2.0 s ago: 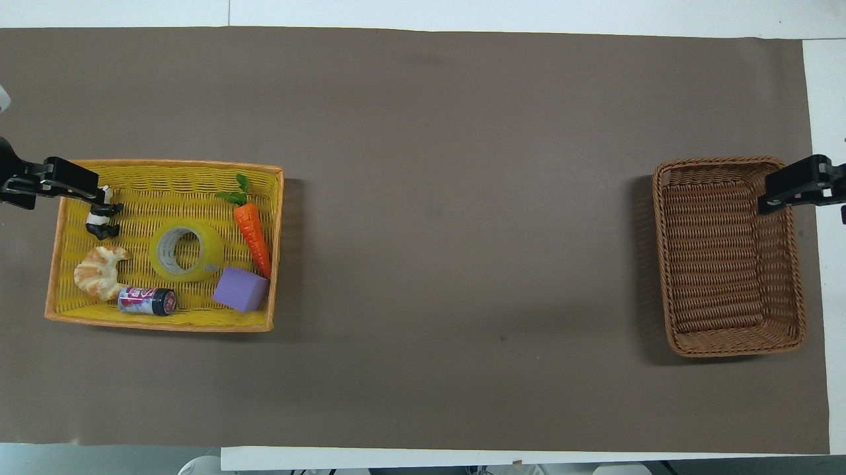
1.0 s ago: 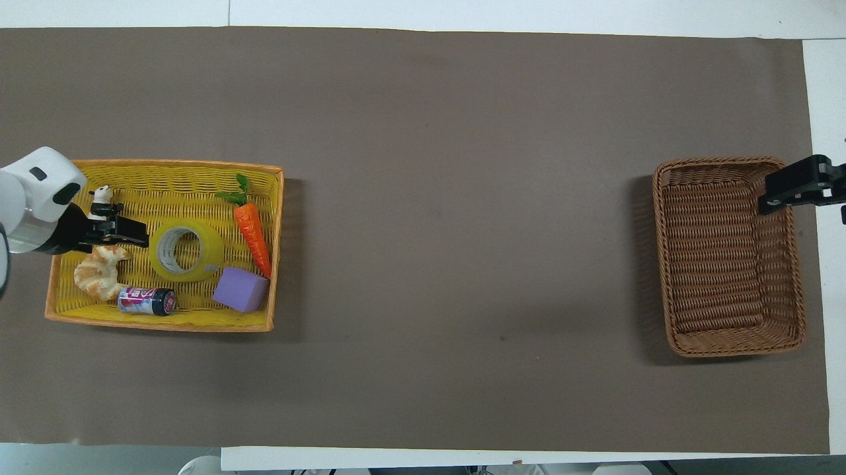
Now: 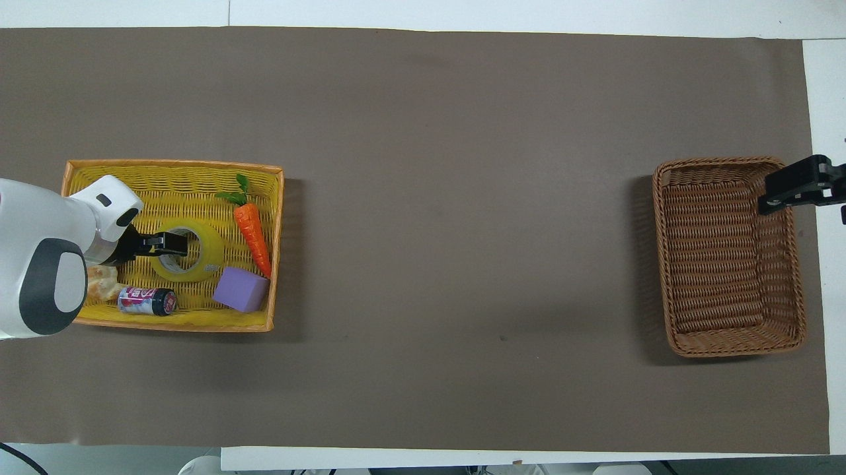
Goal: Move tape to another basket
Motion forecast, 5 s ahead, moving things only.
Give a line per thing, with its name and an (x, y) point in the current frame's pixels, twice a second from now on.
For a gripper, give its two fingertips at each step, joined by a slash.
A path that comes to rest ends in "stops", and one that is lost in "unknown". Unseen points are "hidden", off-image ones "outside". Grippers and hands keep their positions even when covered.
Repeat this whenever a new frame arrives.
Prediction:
yellow tape roll: (186, 249) (187, 249) (182, 245) (236, 218) (331, 238) (393, 264) stops
robot's left gripper: (182, 247)/(134, 251) (191, 256)/(146, 260) (174, 252)/(162, 253) (205, 214)/(192, 217) (343, 248)/(331, 251) (375, 270)/(362, 273) stops
robot's right gripper: (843, 215)/(765, 207) (843, 215)/(765, 207) (843, 215)/(765, 207) (843, 215)/(765, 207) (843, 215)/(765, 207) outside/(799, 222) (722, 227)/(689, 224) (537, 225)/(517, 212) (441, 256)/(418, 237) (433, 267)/(408, 250) (425, 269)/(403, 254)

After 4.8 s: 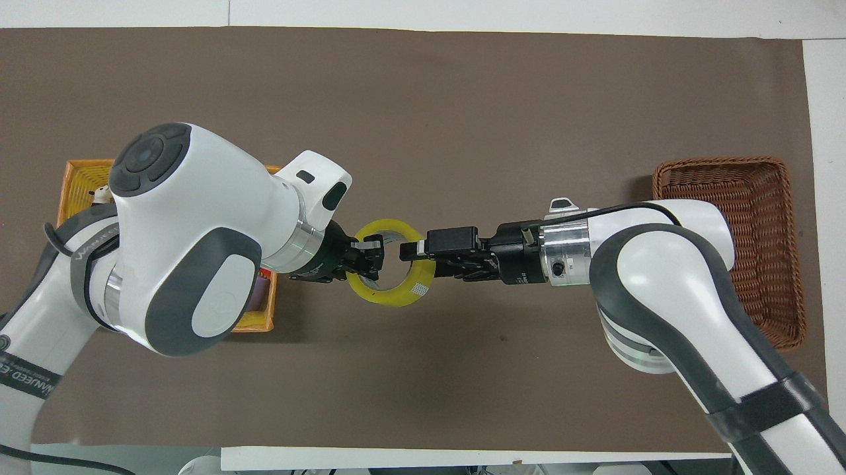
yellow tape roll: (391, 263) (390, 263) (404, 261) (485, 247) (639, 234) (717, 238) (718, 253) (715, 262) stops
robot's left gripper: (373, 269)/(360, 273) (373, 269)/(360, 273) (381, 270)/(350, 279) (280, 237)/(215, 256) (77, 215)/(15, 227) (54, 212)/outside (55, 210)/outside (51, 204)/outside (29, 198)/outside (40, 195)/outside (52, 193)/outside
robot's right gripper: (428, 269)/(404, 253) (420, 268)/(405, 258) (420, 269)/(405, 260) (473, 259)/(459, 251) (676, 236)/(671, 227) (748, 240)/(748, 234) (740, 251)/(736, 249) (732, 261)/(728, 262) (748, 258)/(739, 261) (783, 233)/(759, 246) (804, 218)/(751, 230)

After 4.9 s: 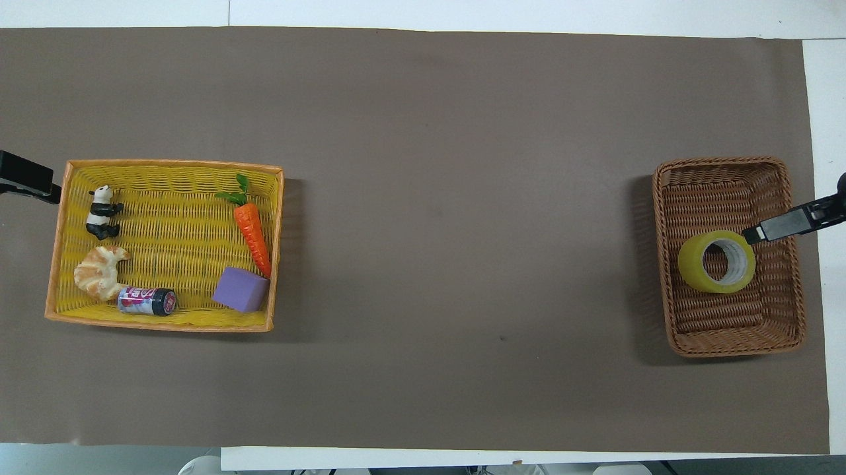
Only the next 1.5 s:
robot's right gripper: (794, 222)/(748, 236) outside/(792, 225) outside/(818, 194) outside/(818, 200)

